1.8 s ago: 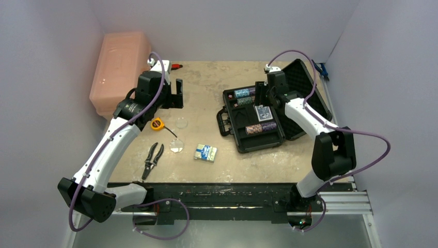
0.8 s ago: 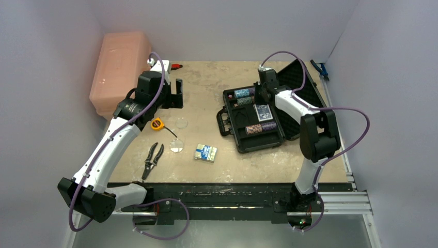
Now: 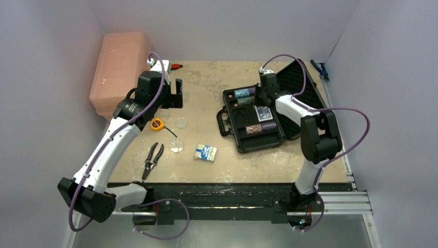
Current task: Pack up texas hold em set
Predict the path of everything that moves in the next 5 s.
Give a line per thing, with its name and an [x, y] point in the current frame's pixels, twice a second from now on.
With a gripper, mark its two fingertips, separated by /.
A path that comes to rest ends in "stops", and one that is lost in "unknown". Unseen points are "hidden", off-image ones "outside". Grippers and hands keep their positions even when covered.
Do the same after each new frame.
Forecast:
robot's left gripper: [159, 96]/[181, 98] [159, 96]/[181, 98] [159, 96]/[181, 98] [159, 96]/[181, 98] [159, 96]/[181, 98] [158, 96]/[181, 97] [158, 96]/[181, 97] [158, 96]/[181, 97] [158, 96]/[181, 97] [158, 96]/[181, 97] [154, 110]/[178, 111]
robot's right gripper: [256, 102]/[256, 102] [256, 103]/[256, 103] [257, 103]/[257, 103] [256, 105]/[257, 105] [256, 108]/[265, 111] [265, 114]/[269, 114] [264, 102]/[265, 102] [261, 108]/[261, 108] [260, 106]/[263, 106] [257, 106]/[268, 107] [236, 110]/[254, 106]

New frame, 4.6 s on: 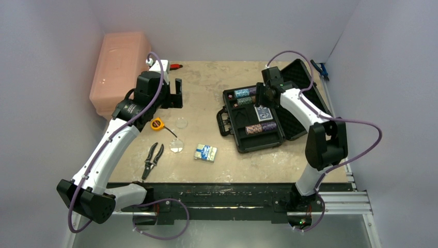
robot's left gripper: [158, 96]/[181, 97] [154, 110]/[177, 112] [148, 124]/[171, 126] [138, 123]/[162, 123] [119, 125]/[145, 120] stops
robot's right gripper: [257, 105]/[268, 106] [235, 111]/[253, 106] [219, 131]/[233, 118] [208, 148]/[218, 132] [198, 155]/[205, 138] [195, 155]/[203, 138] [198, 155]/[206, 138] [202, 161]/[209, 145] [202, 161]/[209, 146] stops

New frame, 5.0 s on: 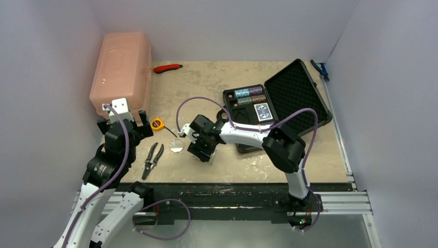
blue and yellow card box: [204, 153] [201, 144] [205, 131] [209, 118] [224, 110] [238, 105] [240, 106] [240, 109] [240, 111] stops
robot's right gripper: [203, 160]/[208, 148] [197, 149]/[204, 138] [196, 142]/[205, 132] [203, 135]/[214, 126] [216, 122]/[229, 116] [232, 111]/[245, 108] [237, 107]/[250, 105] [233, 108]/[245, 106] [233, 111]/[245, 109] stops

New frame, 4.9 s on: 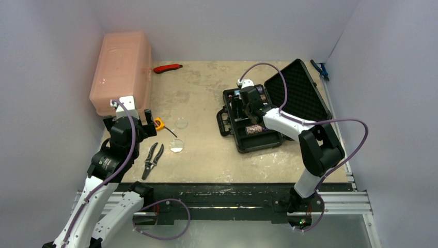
robot's right gripper: [234, 112]/[246, 110] [234, 115]/[246, 112] [235, 115]/[247, 113] [236, 117]/[248, 114] [235, 117]/[249, 115] [236, 121]/[252, 117] [234, 107]/[249, 105] [231, 109]/[234, 108] [229, 112]/[231, 111] [229, 112]/[231, 111] [221, 100]/[226, 99]

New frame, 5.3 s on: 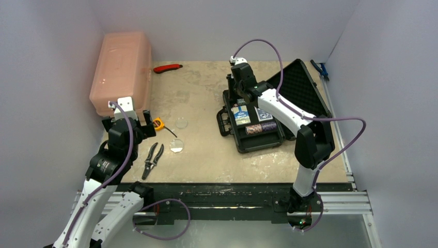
robot's left gripper: [123, 124]/[148, 120] [123, 124]/[148, 120] [123, 124]/[148, 120] [123, 124]/[148, 120] [123, 124]/[148, 120] [123, 124]/[149, 120] [124, 124]/[150, 121] [128, 125]/[153, 122] [140, 130]/[164, 127] [149, 147]/[171, 142] [153, 156]/[173, 149]
robot's right gripper: [229, 93]/[232, 93] [236, 107]/[237, 107] [236, 110]/[237, 109] [235, 110]/[237, 110] [235, 111]/[236, 111] [236, 112]/[238, 112] [239, 117]/[241, 117] [239, 119]/[246, 118] [242, 119]/[259, 116] [241, 118]/[260, 116] [237, 121]/[256, 118]

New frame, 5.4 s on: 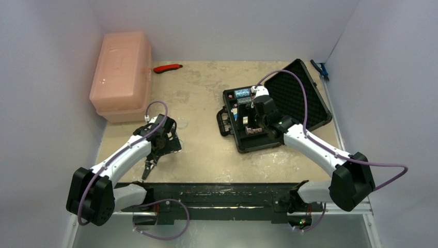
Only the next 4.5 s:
clear round dealer button: [177, 145] [177, 145] [177, 145] [177, 145] [177, 145] [177, 145] [178, 145] [180, 146] [186, 146] hidden
robot's left gripper: [156, 157]/[176, 150] [158, 156]/[178, 149] [160, 156]/[180, 150] [165, 151]/[184, 145] [167, 149]/[185, 144] [171, 146]/[184, 143] [172, 146]/[185, 143] [174, 147]/[186, 144] [179, 147]/[191, 146] [187, 138]/[200, 137]

